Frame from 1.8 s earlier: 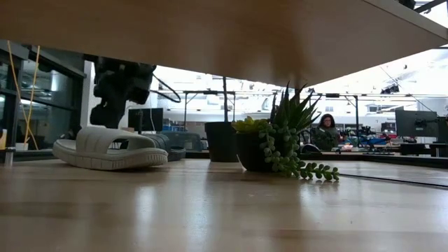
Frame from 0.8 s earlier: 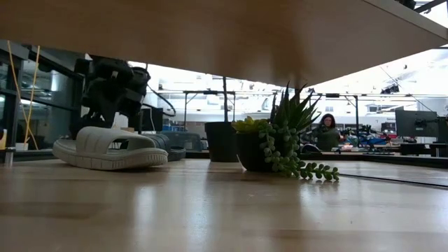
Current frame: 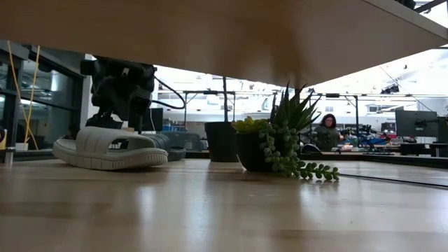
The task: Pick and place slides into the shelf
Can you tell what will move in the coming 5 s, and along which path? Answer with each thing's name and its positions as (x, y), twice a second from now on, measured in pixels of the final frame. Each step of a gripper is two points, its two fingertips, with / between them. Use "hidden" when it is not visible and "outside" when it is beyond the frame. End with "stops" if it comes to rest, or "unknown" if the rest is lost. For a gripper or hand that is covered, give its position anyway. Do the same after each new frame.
white slide sandal: (110, 149) (110, 149) (110, 150) (109, 150) (109, 148) (113, 128) (124, 96) (132, 76) hidden hidden hidden
black robot gripper: (90, 136)/(117, 141) (94, 136)/(120, 142) (99, 137)/(118, 142) (103, 139)/(116, 142) (105, 133)/(115, 136) (105, 111)/(115, 113) (106, 81)/(116, 82) (107, 64)/(117, 64) outside outside outside

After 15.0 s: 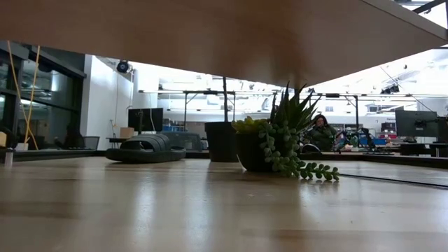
wooden shelf: (227, 35) (238, 34) (244, 33) stops

